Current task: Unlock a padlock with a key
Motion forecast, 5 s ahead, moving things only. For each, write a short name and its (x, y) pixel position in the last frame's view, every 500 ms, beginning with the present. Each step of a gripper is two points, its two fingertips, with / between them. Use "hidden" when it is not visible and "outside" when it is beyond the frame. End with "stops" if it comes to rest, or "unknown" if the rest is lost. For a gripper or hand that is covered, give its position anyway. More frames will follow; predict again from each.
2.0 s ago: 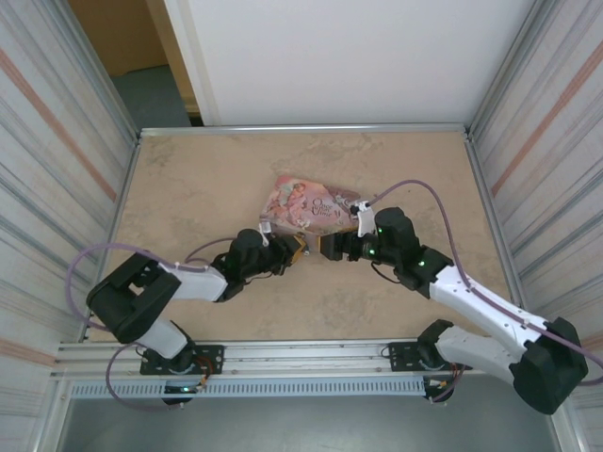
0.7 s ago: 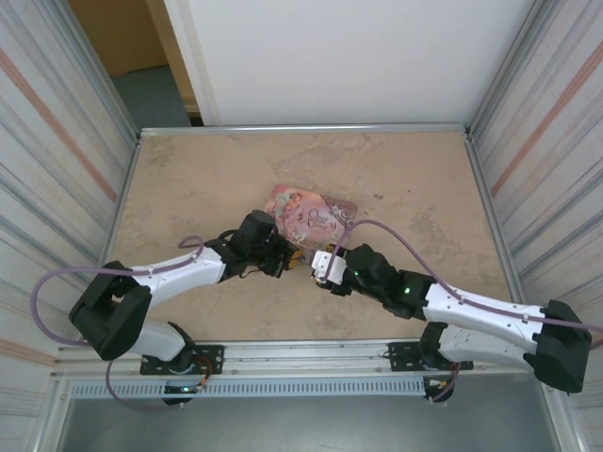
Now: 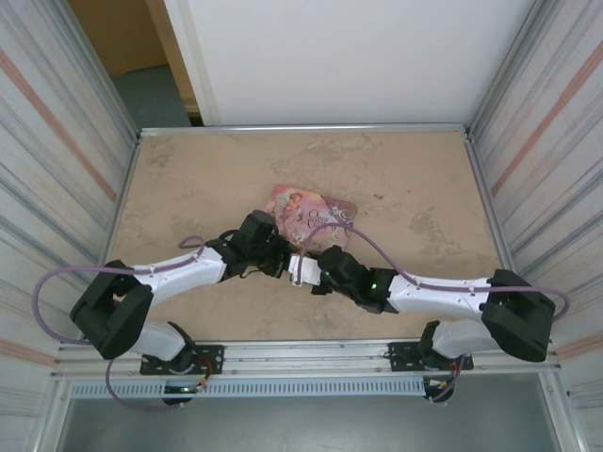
pink storybook tin box: (309, 221) (309, 221) (310, 221) (310, 221) (310, 220) (311, 218) (316, 217) (319, 217) (321, 216) stops
small blue padlock: hidden hidden hidden hidden hidden hidden (310, 250) (314, 249) (320, 246) (329, 249) (325, 253)
robot's left gripper: (299, 255)/(300, 253) (299, 256)/(300, 254) (299, 257)/(300, 255) (299, 256)/(300, 254) (299, 255)/(300, 253) (300, 252)/(300, 250) (315, 253)/(315, 251) (314, 257)/(318, 249) (288, 257)/(299, 241) (270, 232)/(286, 220) (250, 231)/(270, 218)
robot's right gripper: (301, 266)/(303, 257) (300, 262)/(301, 259) (300, 262)/(302, 257) (301, 259)/(301, 259) (301, 258)/(301, 258) (301, 255)/(301, 255) (317, 257)/(317, 257) (320, 256)/(320, 256) (327, 251)/(327, 251) (336, 256)/(336, 256) (336, 261)/(340, 263)

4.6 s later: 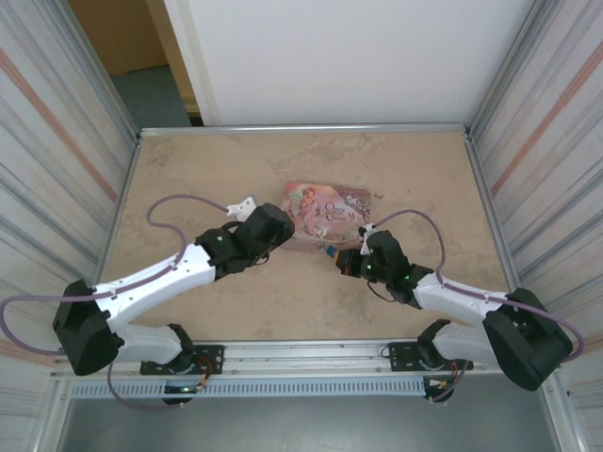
pink storybook tin box: (324, 218) (324, 218) (324, 218) (324, 218) (321, 218) (317, 216) stops
small blue padlock: (330, 250) (324, 253) (318, 256) (318, 256) (319, 254) (321, 250) stops
small silver key: (337, 255) (325, 259) (313, 263) (313, 263) (314, 260) (316, 256) stops
robot's left gripper: (268, 232)/(285, 220) (248, 230)/(268, 218) (238, 226)/(266, 216) (260, 224)/(283, 215) (268, 226)/(290, 218) (267, 230)/(290, 223) (265, 238)/(289, 231) (258, 235)/(282, 228) (278, 218)/(288, 217) (294, 222)/(300, 221) (294, 229)/(300, 228)
robot's right gripper: (336, 256)/(336, 256) (337, 263)/(342, 264) (339, 259)/(352, 263) (333, 245)/(354, 252) (332, 241)/(354, 247) (332, 234)/(353, 238) (327, 225)/(347, 226) (332, 233)/(351, 233) (332, 242)/(345, 238) (326, 245)/(337, 241) (323, 247)/(334, 244)

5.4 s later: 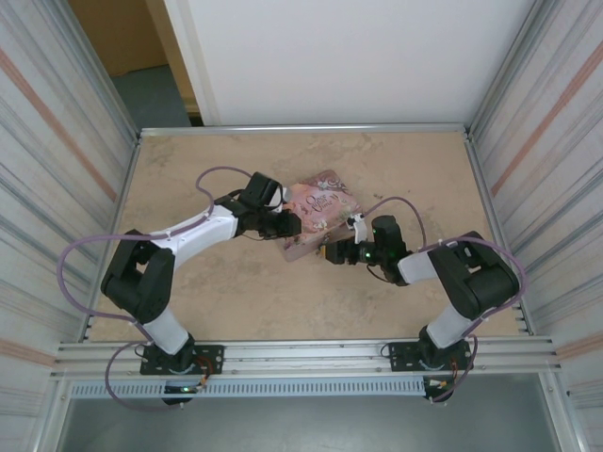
robot's right gripper: (321, 247)/(332, 243) (318, 242)/(329, 238) (316, 244)/(325, 240) (319, 244)/(325, 241) (323, 244)/(325, 243) (325, 243)/(325, 243) (327, 246)/(327, 246) (333, 242)/(333, 242) (334, 240)/(334, 240) (334, 239)/(334, 239) (340, 234)/(340, 234)

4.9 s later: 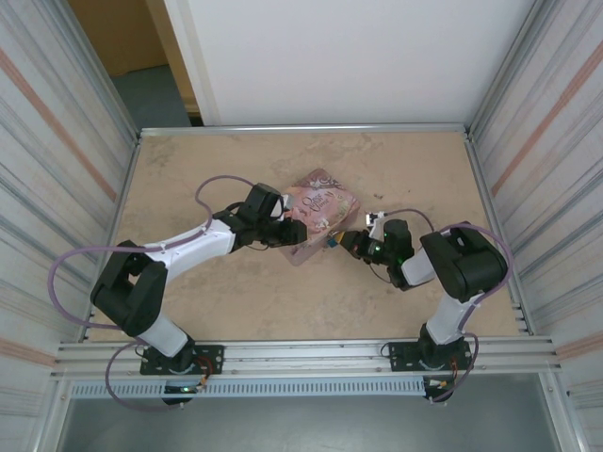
small blue padlock: (332, 241) (339, 236) (351, 231) (360, 232) (364, 247) (367, 272) (366, 291) (361, 301) (358, 305) stops
small silver key: (326, 247) (334, 241) (346, 236) (355, 239) (361, 255) (365, 281) (365, 300) (360, 310) stops
robot's left gripper: (298, 235)/(306, 234) (297, 235)/(307, 234) (292, 233)/(308, 230) (267, 223)/(286, 222) (241, 236)/(261, 237) (223, 243)/(246, 244) (210, 249)/(235, 250) (207, 251)/(234, 252) stops
robot's right gripper: (337, 236)/(337, 236) (345, 232)/(345, 232) (357, 226)/(357, 226) (366, 227)/(366, 227) (369, 241)/(369, 241) (370, 264)/(370, 264) (365, 283)/(365, 283) (361, 294)/(361, 294) (357, 300)/(357, 300) (353, 299)/(353, 299) (350, 297)/(355, 297)

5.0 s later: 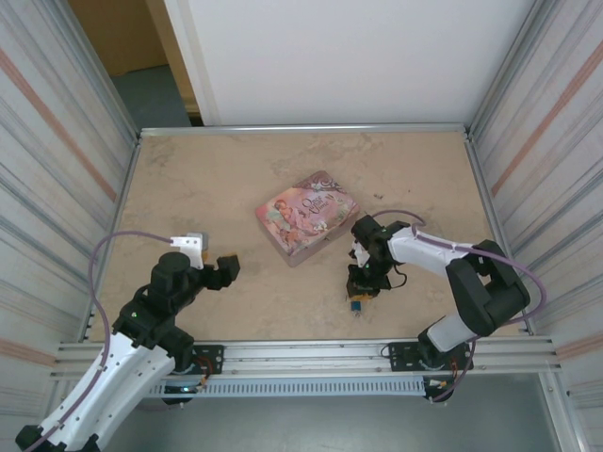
robot's left gripper: (206, 253)/(233, 254) (205, 253)/(234, 254) (201, 255)/(232, 254) (191, 255)/(223, 252) (168, 249)/(203, 240) (166, 235)/(203, 228) (166, 235)/(203, 227) (167, 236)/(203, 228) (167, 237)/(203, 229) (165, 240)/(200, 231) (168, 232)/(203, 225)
robot's right gripper: (350, 297)/(355, 297) (348, 288)/(360, 288) (349, 273)/(370, 270) (364, 252)/(395, 248) (394, 222)/(427, 222) (405, 218)/(437, 222) (400, 215)/(431, 219) (398, 213)/(429, 215) stops

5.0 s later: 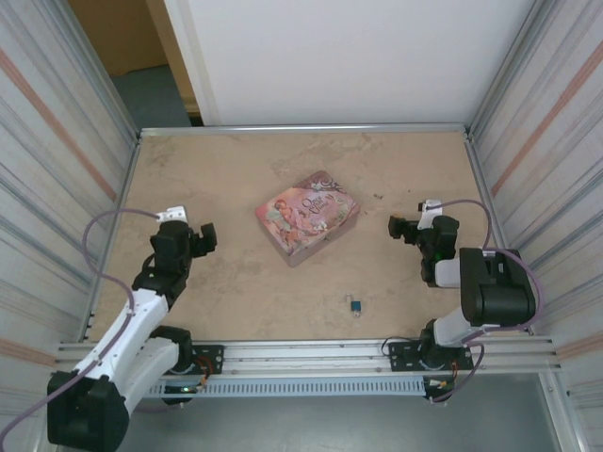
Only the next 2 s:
robot's left gripper: (168, 232)/(203, 225) (167, 221)/(201, 217) (177, 217)/(211, 217) (185, 219)/(217, 221) (180, 201)/(212, 202)

